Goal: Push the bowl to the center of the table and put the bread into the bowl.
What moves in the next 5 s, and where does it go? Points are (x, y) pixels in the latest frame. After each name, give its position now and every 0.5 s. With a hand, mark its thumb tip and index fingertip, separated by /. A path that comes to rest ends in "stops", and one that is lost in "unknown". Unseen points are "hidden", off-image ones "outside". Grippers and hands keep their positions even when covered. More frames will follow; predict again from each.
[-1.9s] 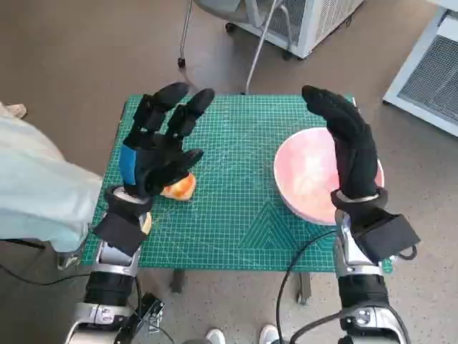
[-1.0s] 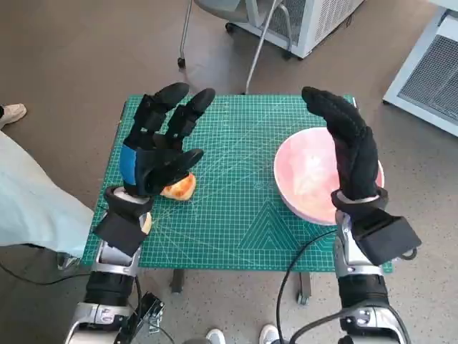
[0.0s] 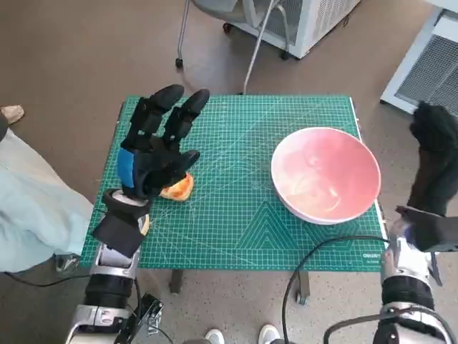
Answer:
pink bowl: (328, 176) (328, 176) (321, 176) (307, 175) (281, 170) (266, 167) (260, 166) stops
hand on the left: (198, 153)/(208, 92) (198, 153)/(208, 93) (195, 155)/(205, 97) (189, 160)/(199, 102) (180, 162)/(186, 104) (172, 163)/(176, 108) (164, 165)/(167, 111) (158, 164)/(159, 111) (160, 173)/(167, 116) (161, 189)/(182, 133) (153, 199)/(180, 153)
hand on the right: (457, 143)/(424, 105) (456, 152)/(424, 127) (441, 152)/(408, 135) (416, 146)/(383, 131) (393, 132)/(359, 118) (378, 119)/(343, 106) (379, 104)/(343, 92) (387, 94)/(340, 76) (377, 112)/(312, 82) (372, 130)/(303, 96) (371, 129)/(303, 97)

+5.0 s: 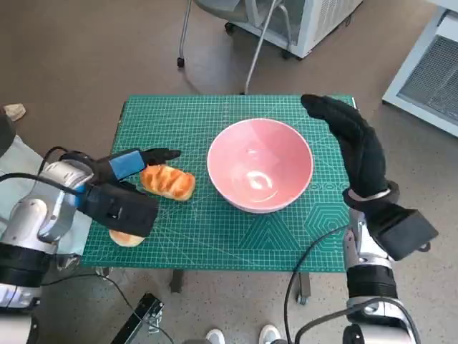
oblong bread loaf: (169, 181) (169, 181) (169, 181) (168, 174) (168, 167) (167, 129) (181, 84) (253, 124) (268, 151) (256, 173) (247, 183)
hand on the left: (153, 199)/(180, 153) (156, 199)/(176, 157) (163, 199)/(182, 163) (163, 192)/(183, 158) (162, 186)/(184, 153) (160, 149)/(185, 113) (175, 105)/(200, 64) (242, 140)/(274, 108) (256, 165)/(288, 137) (247, 165)/(280, 128) (242, 156)/(271, 110)
hand on the right: (371, 129)/(303, 97) (376, 132)/(308, 101) (372, 133)/(303, 103) (373, 135)/(304, 105) (373, 137)/(305, 107) (373, 138)/(304, 107) (374, 138)/(304, 107) (371, 140)/(303, 109) (383, 145)/(312, 113) stops

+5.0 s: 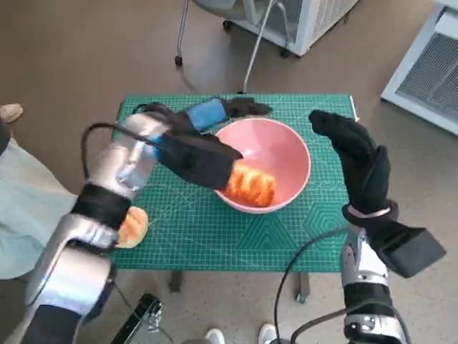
oblong bread loaf: (247, 183) (256, 168) (259, 173) (257, 175) stops
round bread bun: (130, 225) (130, 225) (130, 225) (130, 225) (130, 225) (130, 225) (130, 220) (129, 211) (128, 168) (158, 118) (224, 120)
hand on the left: (242, 156)/(271, 110) (205, 163)/(235, 107) (127, 202)/(152, 144) (110, 231)/(137, 174) (118, 248)/(144, 194) (131, 247)/(155, 199) (133, 240)/(158, 205) (134, 230)/(158, 205) (138, 189)/(158, 162) (170, 142)/(191, 112) (233, 142)/(259, 116)
hand on the right: (382, 147)/(312, 114) (382, 148)/(311, 113) (381, 145)/(308, 113) (375, 144)/(302, 114) (372, 141)/(299, 114) (373, 142)/(300, 114) (375, 143)/(302, 115) (376, 142)/(303, 114) (376, 142)/(303, 113) stops

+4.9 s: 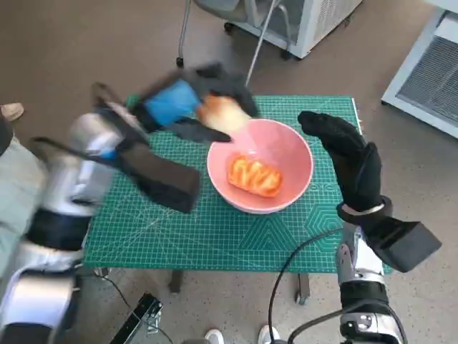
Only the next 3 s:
round bread bun: (223, 115) (230, 141) (238, 168) (244, 184) (249, 186) stops
hand on the left: (230, 139)/(256, 114) (242, 153)/(271, 122) (254, 167)/(285, 130) (252, 168)/(280, 124) (231, 148)/(248, 96) (217, 139)/(227, 80) (214, 143)/(225, 82)
hand on the right: (371, 143)/(301, 115) (377, 146)/(306, 115) (383, 148)/(312, 116) (389, 146)/(318, 110) (395, 136)/(325, 95) (396, 126)/(327, 81) (392, 120)/(324, 75)

